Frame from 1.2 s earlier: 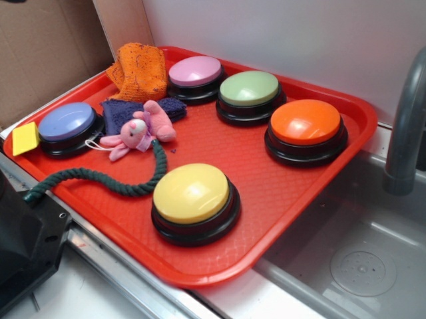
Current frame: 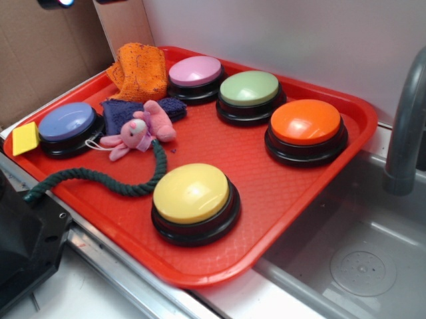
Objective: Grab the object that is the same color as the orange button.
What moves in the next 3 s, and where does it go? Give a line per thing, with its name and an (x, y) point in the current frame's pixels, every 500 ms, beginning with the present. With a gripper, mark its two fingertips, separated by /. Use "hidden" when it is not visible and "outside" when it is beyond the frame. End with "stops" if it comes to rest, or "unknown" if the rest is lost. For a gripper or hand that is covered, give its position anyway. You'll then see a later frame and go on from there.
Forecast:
orange cloth: (139, 74) (139, 74) (139, 75) (137, 78) (134, 66) (127, 42) (116, 52)
robot's right gripper: (71, 9)/(115, 3) (102, 33)/(145, 20) (118, 65)/(157, 51) (125, 82)/(154, 71) (118, 43)/(134, 39) (119, 16)/(132, 13) (104, 39)/(115, 37)

